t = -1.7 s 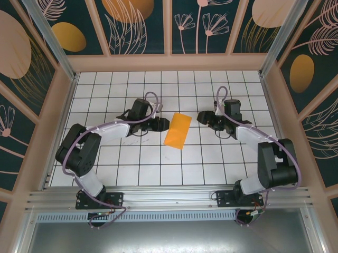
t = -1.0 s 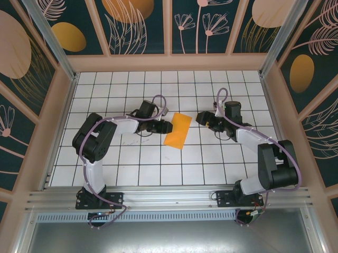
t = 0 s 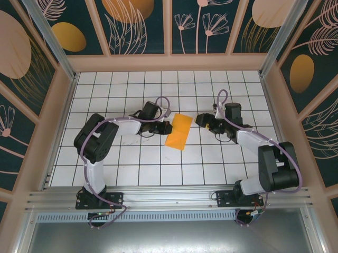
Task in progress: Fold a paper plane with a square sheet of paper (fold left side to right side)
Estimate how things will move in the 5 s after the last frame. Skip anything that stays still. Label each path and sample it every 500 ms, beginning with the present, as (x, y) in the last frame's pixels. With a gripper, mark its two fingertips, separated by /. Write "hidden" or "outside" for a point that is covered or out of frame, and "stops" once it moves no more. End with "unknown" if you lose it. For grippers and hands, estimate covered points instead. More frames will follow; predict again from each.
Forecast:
orange paper sheet: (179, 132) (179, 131) (178, 130) (176, 110) (173, 86) (170, 96) (166, 105) (164, 115) (165, 122) (167, 130) (168, 129)
robot's left gripper: (172, 130)/(172, 130) (172, 124)/(172, 124) (170, 124)/(172, 125) (149, 102)/(159, 101) (164, 98)/(167, 100) (167, 99)/(167, 99) (163, 105)/(163, 105) (155, 128)/(155, 128) (162, 133)/(162, 133) (170, 133)/(175, 134) (169, 120)/(181, 119)
robot's right gripper: (195, 120)/(203, 124) (184, 128)/(190, 132) (180, 129)/(180, 129) (189, 107)/(189, 107) (178, 94)/(178, 93) (176, 95)/(176, 94) (202, 90)/(212, 91) (227, 104)/(244, 109) (226, 110)/(244, 115) (221, 112)/(238, 116) (205, 115)/(216, 118)

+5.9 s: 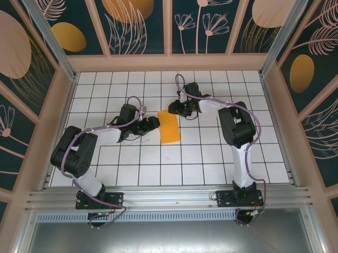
orange paper sheet: (169, 126) (169, 126) (169, 126) (169, 126) (169, 126) (172, 126) (175, 129) (177, 132) stops
robot's left gripper: (153, 128)/(160, 124) (159, 130)/(166, 126) (157, 128)/(166, 124) (157, 126)/(166, 122) (158, 126)/(166, 123) (162, 127)/(170, 124) (165, 130)/(173, 126) (161, 125)/(169, 121) (159, 128)/(167, 124) (167, 134)/(175, 131) (169, 133)/(176, 129)
robot's right gripper: (169, 112)/(174, 113) (170, 113)/(175, 115) (170, 114)/(175, 115) (170, 114)/(175, 115) (170, 114)/(175, 115) (170, 114)/(175, 115) (170, 114)/(175, 115) (175, 118)/(180, 119) (182, 119)/(190, 120) (183, 132)/(189, 133) (181, 132)/(185, 134)

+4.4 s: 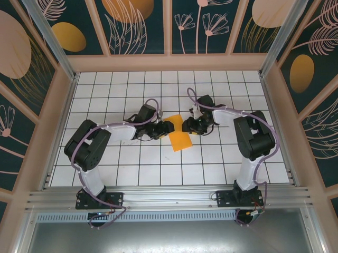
orange paper sheet: (177, 132) (176, 132) (177, 131) (177, 130) (178, 126) (177, 126) (177, 126) (177, 130) (175, 131) (173, 130) (171, 130)
robot's left gripper: (167, 134)/(174, 130) (169, 133)/(176, 129) (165, 130)/(173, 127) (154, 126)/(160, 119) (162, 133)/(167, 125) (169, 138)/(173, 130) (171, 134)/(173, 130) (169, 136)/(170, 136) (167, 136)/(167, 136) (164, 136)/(164, 136) (164, 136)/(164, 136)
robot's right gripper: (183, 131)/(190, 133) (181, 132)/(186, 134) (183, 134)/(183, 134) (185, 129)/(185, 129) (185, 125)/(185, 125) (185, 124)/(185, 124) (186, 127)/(186, 127) (187, 132)/(187, 132) (191, 122)/(199, 124) (176, 155)/(185, 141) (167, 153)/(172, 140)

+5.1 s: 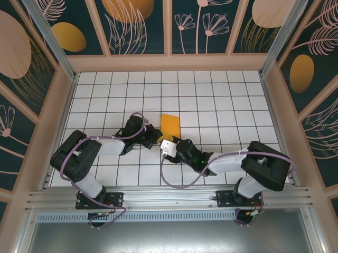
robot's left gripper: (164, 136)/(164, 136) (164, 136)/(164, 136) (162, 139)/(163, 136) (151, 130)/(155, 125) (171, 121)/(173, 120) (172, 126)/(174, 125) stops
robot's right gripper: (165, 150)/(170, 140) (166, 144)/(166, 142) (167, 143)/(167, 143) (168, 143)/(168, 143) (169, 143)/(169, 143) (173, 140)/(173, 140) (176, 136)/(176, 136) (177, 135)/(177, 135) stops

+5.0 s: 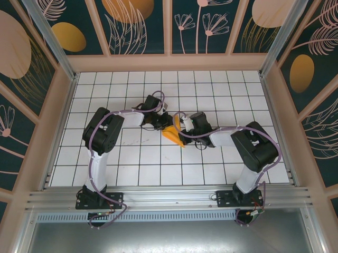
robot's left gripper: (172, 126)/(174, 125) (172, 126)/(175, 124) (167, 123)/(170, 122) (163, 119)/(166, 118) (170, 131)/(172, 130) (169, 135)/(171, 134) stops
robot's right gripper: (180, 135)/(180, 135) (179, 135)/(179, 135) (179, 135)/(179, 134) (179, 135)/(179, 134) (179, 135)/(179, 134) (179, 135)/(179, 134) (178, 134)/(179, 134) (179, 128)/(184, 127) (176, 140)/(176, 140) (176, 143)/(176, 143) (177, 145)/(177, 145)

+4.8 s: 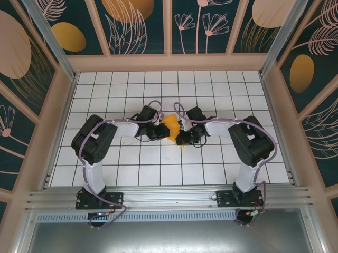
robot's left gripper: (168, 136)/(169, 135) (168, 136)/(169, 135) (168, 136)/(169, 135) (168, 136)/(169, 135) (166, 134)/(169, 134) (174, 134)/(175, 134) (180, 139)/(180, 139) (178, 140)/(178, 140) (177, 139)/(177, 139) (175, 139)/(175, 139) (166, 133)/(166, 133)

